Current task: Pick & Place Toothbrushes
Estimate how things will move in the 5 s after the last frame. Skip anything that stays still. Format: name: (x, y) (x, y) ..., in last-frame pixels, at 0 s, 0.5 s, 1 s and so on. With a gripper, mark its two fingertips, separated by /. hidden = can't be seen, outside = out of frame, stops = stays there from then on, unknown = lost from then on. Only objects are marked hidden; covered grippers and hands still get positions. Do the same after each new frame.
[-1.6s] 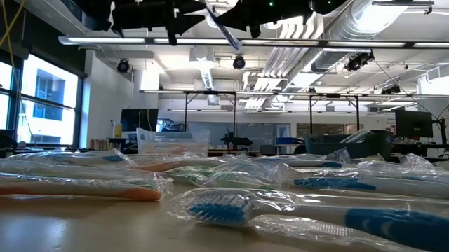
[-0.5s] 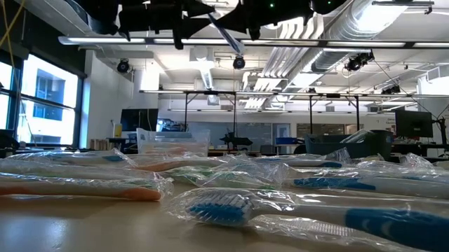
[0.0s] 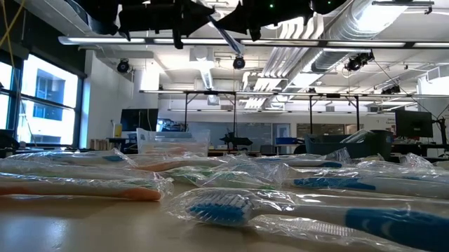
wrapped blue and white toothbrush: (225, 33) (225, 33) (225, 33) (225, 33) (223, 34) (220, 38) (218, 38) (206, 39) (185, 37) (170, 26) (157, 6)
robot's left gripper: (213, 17)/(214, 11) (213, 15)/(213, 14) (213, 15)/(214, 14) (213, 15)/(213, 14) (213, 16)/(214, 15) (210, 20)/(211, 18) (211, 20)/(211, 19) (198, 21)/(198, 20) (179, 20)/(179, 18) (168, 14)/(168, 12) outside
robot's right gripper: (218, 25)/(218, 25) (218, 25)/(218, 25) (217, 24)/(218, 26) (216, 22)/(219, 27) (227, 23)/(230, 26) (244, 29)/(250, 30) (244, 29)/(250, 30) (247, 32)/(253, 32) stops

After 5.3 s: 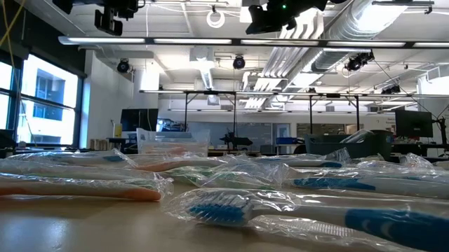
wrapped blue and white toothbrush: hidden (81, 6) (79, 3) hidden hidden (32, 17) (4, 47) hidden hidden hidden hidden

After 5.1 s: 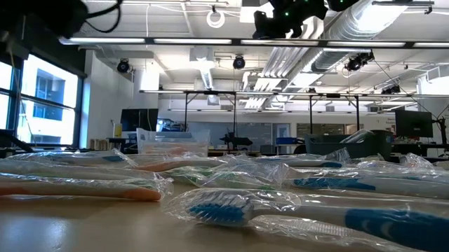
robot's left gripper: outside (109, 57)/(109, 56) (162, 69)/(162, 69) (171, 59)/(171, 59) (171, 59)/(171, 59) (178, 58)/(178, 58) (181, 64)/(181, 64) (181, 64)/(181, 64) (176, 59)/(176, 59) (159, 43)/(159, 43) (159, 44)/(159, 44)
robot's right gripper: (254, 38)/(260, 39) (254, 38)/(260, 38) (254, 38)/(260, 38) (254, 38)/(260, 38) (254, 38)/(260, 38) (254, 38)/(260, 38) (255, 39)/(261, 39) (255, 39)/(261, 39) (258, 55)/(264, 56) (258, 64)/(264, 65) (270, 79)/(275, 80)

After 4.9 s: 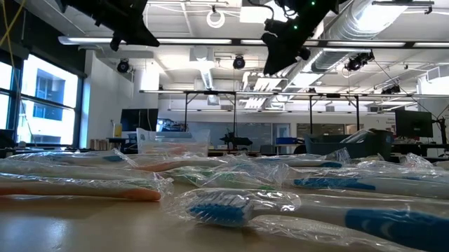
wrapped blue and white toothbrush: (297, 162) (297, 162) (297, 162) (297, 162) (297, 162) (293, 163) (272, 162) (251, 110) (257, 71) (234, 39) (236, 38)
robot's left gripper: (159, 44)/(159, 44) (159, 44)/(159, 44) (158, 46)/(158, 46) (158, 47)/(158, 47) (158, 47)/(158, 47) (158, 47)/(158, 47) (158, 47)/(158, 47) (158, 47)/(158, 47) (157, 48)/(157, 48) (171, 41)/(172, 38) (195, 37)/(196, 36)
robot's right gripper: (266, 75)/(271, 76) (273, 82)/(277, 85) (283, 91)/(288, 93) (274, 99)/(278, 102) (274, 149)/(276, 150) (271, 163)/(273, 164) (271, 160)/(271, 160) (264, 109)/(264, 109) (263, 74)/(263, 74) (241, 46)/(241, 46) (244, 46)/(244, 47)

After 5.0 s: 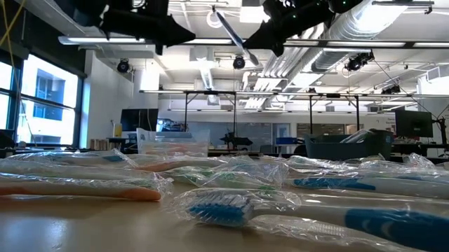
wrapped blue and white toothbrush: (236, 38) (229, 40) (222, 37) (214, 43) (212, 42) (212, 43) (212, 44) (207, 47) (186, 48) (148, 26) (124, 15)
robot's left gripper: (195, 37)/(196, 36) (205, 28)/(206, 25) (206, 29)/(208, 24) (209, 29)/(210, 24) (210, 29)/(211, 24) (210, 28)/(210, 27) (210, 28)/(210, 28) (206, 34)/(206, 33) (195, 39)/(196, 38) (159, 23)/(160, 22) (147, 20)/(148, 19)
robot's right gripper: (244, 46)/(244, 47) (240, 43)/(240, 43) (227, 44)/(227, 44) (219, 54)/(219, 54) (216, 53)/(216, 53) (216, 52)/(216, 52) (216, 52)/(217, 53) (234, 48)/(236, 52) (260, 61)/(266, 63) stops

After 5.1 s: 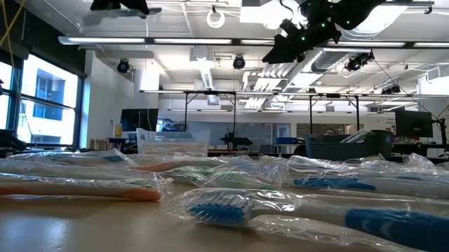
wrapped blue and white toothbrush: (121, 14) (63, 13) (31, 29) (21, 49) (13, 57) (11, 53) (7, 62) hidden hidden hidden hidden
robot's left gripper: (145, 18)/(146, 17) (95, 27)/(97, 26) (48, 37)/(49, 36) (0, 49)/(2, 48) outside outside outside outside outside outside outside

